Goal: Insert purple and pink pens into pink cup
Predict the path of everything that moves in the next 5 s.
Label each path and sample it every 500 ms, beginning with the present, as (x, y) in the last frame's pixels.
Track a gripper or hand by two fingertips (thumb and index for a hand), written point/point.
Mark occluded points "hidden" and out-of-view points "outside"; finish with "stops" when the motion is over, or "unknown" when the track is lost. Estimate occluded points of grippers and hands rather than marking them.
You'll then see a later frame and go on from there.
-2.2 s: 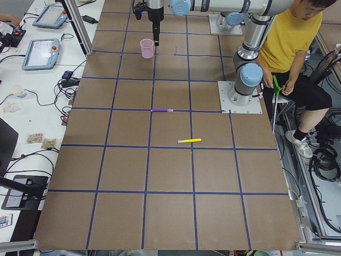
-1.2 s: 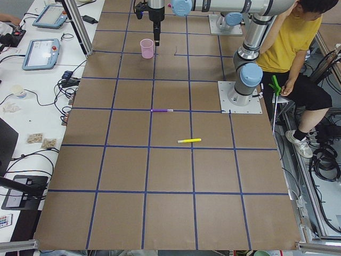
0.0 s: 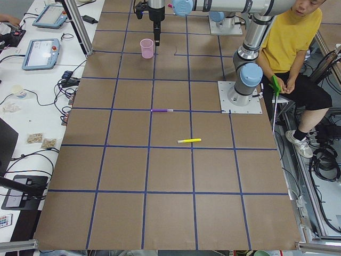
pink pen: (171, 6) (171, 6) (171, 6) (171, 6) (171, 5) (171, 5) hidden hidden (160, 0) (156, 12) (151, 26)
robot's left gripper: (157, 46)/(158, 36) (158, 46)/(158, 37) (157, 47)/(157, 37) (157, 47)/(157, 37) (157, 47)/(157, 37) (157, 49)/(156, 39) (155, 67)/(156, 56) (152, 95)/(154, 83) (146, 113)/(150, 100) (152, 116)/(154, 103) (155, 115)/(156, 102)
robot's right gripper: outside (172, 1)/(165, 3) (174, 3)/(167, 6) (173, 5)/(168, 8) (173, 7)/(169, 9) (171, 7)/(170, 7) outside outside outside (152, 9)/(150, 9) (150, 24)/(148, 23)

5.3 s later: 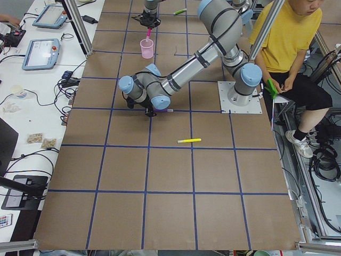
purple pen: (162, 110) (162, 110) (162, 110) (161, 109) (159, 104) (155, 85) (150, 50) (148, 37) (145, 32) (145, 35) (145, 39)
pink pen: (149, 34) (148, 38) (148, 41) (147, 44) (147, 46) hidden (148, 46) stops
hand of person in yellow on the right: (283, 87)/(281, 92) (295, 59)/(294, 60) (307, 31)/(307, 28) (316, 10)/(318, 4) (318, 9)/(323, 2) (319, 10)/(325, 3) (299, 65)/(301, 68) (291, 81)/(291, 87) (287, 80)/(287, 85) (292, 57)/(295, 57) (299, 31)/(305, 25)
robot's left gripper: (156, 115)/(156, 104) (156, 114)/(157, 106) (156, 114)/(157, 107) (156, 112)/(156, 109) (153, 106)/(153, 103) (148, 88)/(148, 86) (142, 48)/(143, 46) (139, 23)/(140, 21) (140, 28)/(140, 26) (138, 30)/(138, 28) (138, 35)/(139, 33)
robot's right gripper: (151, 30)/(149, 29) (154, 32)/(152, 32) (152, 34)/(150, 33) (151, 37)/(147, 36) (154, 36)/(143, 33) (150, 17)/(139, 11) outside outside outside stops

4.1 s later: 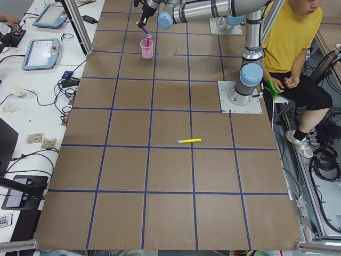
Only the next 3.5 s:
purple pen: (145, 31) (145, 35) (145, 40) (145, 43) (145, 45) (145, 48) stops
green-handled reacher tool: (273, 108) (273, 108) (273, 108) (273, 108) (273, 108) (273, 108) (297, 96) (311, 89)
hand of person in yellow on the left: (282, 86)/(282, 92) (282, 86)/(281, 92) (281, 86)/(281, 91) (279, 86)/(278, 92) (276, 86)/(274, 93) (274, 86)/(271, 93) (276, 77)/(272, 83) (277, 71)/(274, 77)
hand of person in yellow on the right: (287, 79)/(286, 85) (293, 53)/(296, 52) (300, 27)/(306, 20) (299, 32)/(304, 29) (297, 45)/(299, 46) (294, 58)/(294, 63) stops
robot's left gripper: (139, 28)/(140, 26) (138, 31)/(138, 29) (138, 36)/(139, 34) (141, 39)/(141, 37) (142, 42)/(143, 33) (143, 38)/(144, 27) (158, 38)/(158, 28) (164, 41)/(164, 30)

